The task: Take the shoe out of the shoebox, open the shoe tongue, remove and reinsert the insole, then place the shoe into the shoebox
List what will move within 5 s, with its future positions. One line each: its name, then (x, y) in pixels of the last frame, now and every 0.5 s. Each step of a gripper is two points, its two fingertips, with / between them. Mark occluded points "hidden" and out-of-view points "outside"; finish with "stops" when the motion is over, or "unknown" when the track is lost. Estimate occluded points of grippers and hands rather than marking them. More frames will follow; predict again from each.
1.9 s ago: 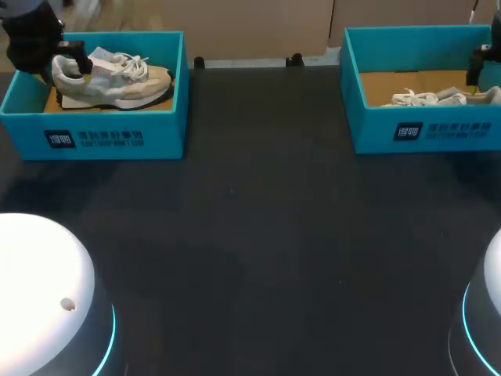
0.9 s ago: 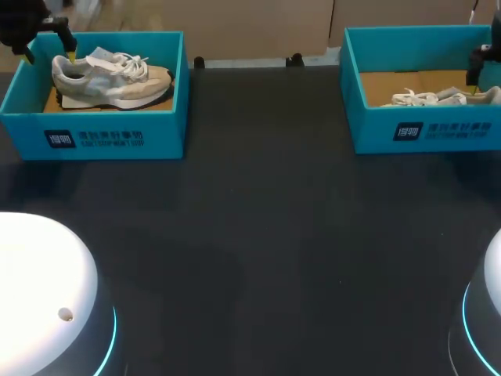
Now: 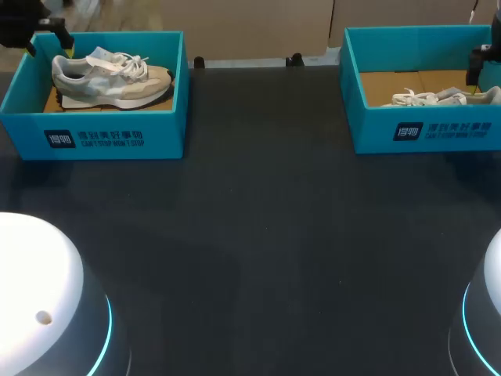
beige and white sneaker: (112, 81) (112, 81) (112, 81) (112, 81) (112, 81) (112, 81) (112, 82) (111, 82) (110, 82) (103, 68) (94, 46)
robot's left gripper: (70, 55)/(35, 54) (66, 53)/(31, 52) (68, 56)/(37, 55) (71, 56)/(37, 56) (66, 59)/(39, 59) (56, 62)/(39, 62) (63, 67)/(48, 66) (66, 72)/(45, 71) (62, 78)/(52, 77) (57, 72)/(52, 72) (46, 50)/(41, 50)

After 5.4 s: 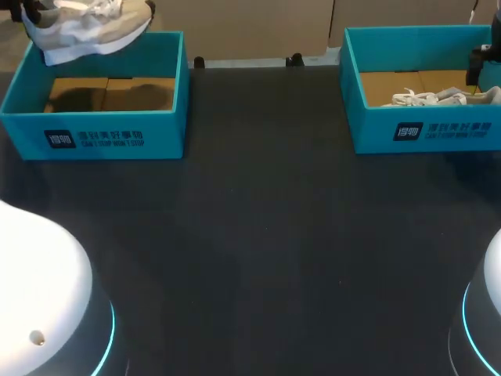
beige and white sneaker: (86, 27) (77, 13) (76, 11) (82, 14) (90, 16) (101, 20) (127, 30) (155, 45) (181, 54) (217, 69) (231, 82)
robot's left gripper: (33, 31)/(28, 31) (20, 12)/(14, 12) (19, 13)/(14, 13) (20, 14)/(14, 13) (29, 15)/(23, 15) (36, 20)/(31, 19) (56, 24)/(50, 22) (82, 35)/(75, 34) (105, 48)/(98, 46) (138, 61)/(131, 60) (158, 78)/(152, 76)

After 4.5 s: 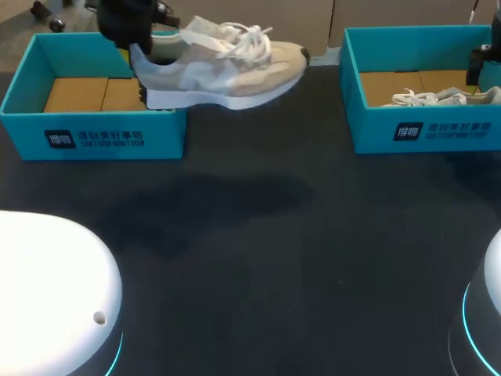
beige and white sneaker: (217, 69) (231, 82) (242, 93) (243, 96) (256, 110) (285, 133) (299, 146) (299, 179) (299, 201) (299, 222) (298, 233)
robot's left gripper: (138, 61)/(131, 60) (158, 78)/(152, 76) (161, 79)/(155, 77) (161, 79)/(155, 77) (171, 104)/(164, 102) (200, 124)/(194, 122) (217, 141)/(210, 140) (222, 175)/(215, 174) (223, 200)/(217, 199) (230, 216)/(224, 215) (229, 223)/(223, 221)

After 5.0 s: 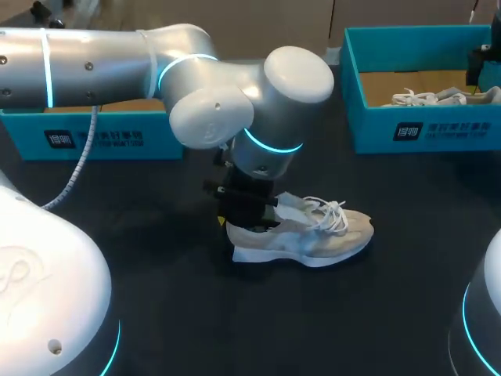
robot's left gripper: (229, 223)/(223, 221) (249, 219)/(217, 213) (255, 199)/(211, 198) (232, 182)/(187, 191) (202, 182)/(160, 202) (179, 191)/(143, 221) (175, 188)/(145, 223) (164, 194)/(141, 233) (148, 200)/(139, 239) (149, 208)/(144, 244) (163, 209)/(161, 245)

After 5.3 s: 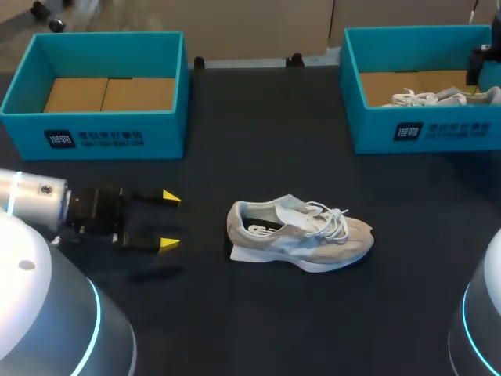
robot's left gripper: (177, 205)/(176, 241) (198, 205)/(197, 241) (207, 207)/(206, 243) (207, 208)/(206, 245) (225, 211)/(223, 247) (235, 216)/(235, 250) (247, 219)/(247, 253) (253, 220)/(255, 253) (253, 222)/(256, 252) stops

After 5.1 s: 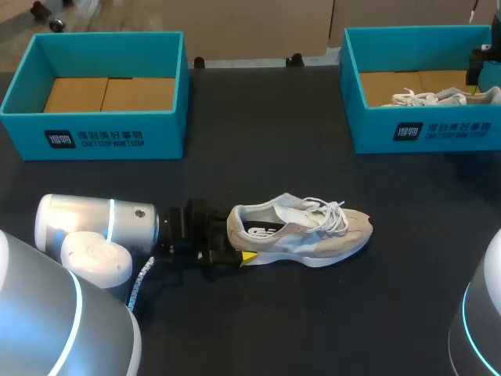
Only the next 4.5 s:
robot's right gripper: (475, 93)/outside (463, 96)/outside (428, 135)/(472, 133) (430, 137)/(475, 136) (427, 135)/(471, 133) (391, 152)/(437, 151) (351, 177)/(398, 173) (324, 181)/(371, 177) (320, 180)/(367, 174) (289, 190)/(337, 185)

